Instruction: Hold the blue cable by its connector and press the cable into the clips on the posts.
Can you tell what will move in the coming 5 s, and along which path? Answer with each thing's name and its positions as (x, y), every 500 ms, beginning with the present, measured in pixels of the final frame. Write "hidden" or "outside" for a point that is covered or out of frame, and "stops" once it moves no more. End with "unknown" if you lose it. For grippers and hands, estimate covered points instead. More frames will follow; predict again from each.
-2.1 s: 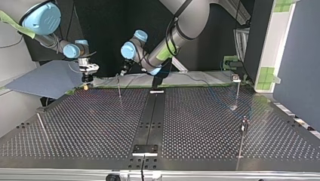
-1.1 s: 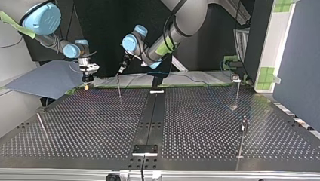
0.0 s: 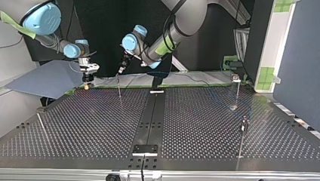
robot's left gripper: (122, 70) (123, 70) (120, 65) (121, 69) (127, 67) (131, 62) (137, 57) (143, 52) (151, 45) (159, 37) (165, 31)
robot's right gripper: (90, 87) (90, 87) (90, 87) (91, 86) (92, 87) (93, 87) (93, 87) (93, 87) (92, 87) (90, 87) (84, 93)

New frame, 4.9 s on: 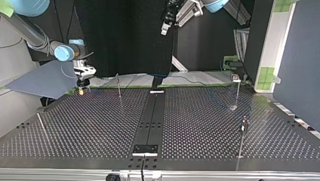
blue cable: (181, 77) (177, 82) (174, 85) (170, 87) (168, 88) (165, 89) stops
robot's left gripper: (164, 32) (166, 30) (171, 27) (169, 30) stops
robot's right gripper: (86, 91) (81, 97) (77, 98) (63, 100) (50, 104) stops

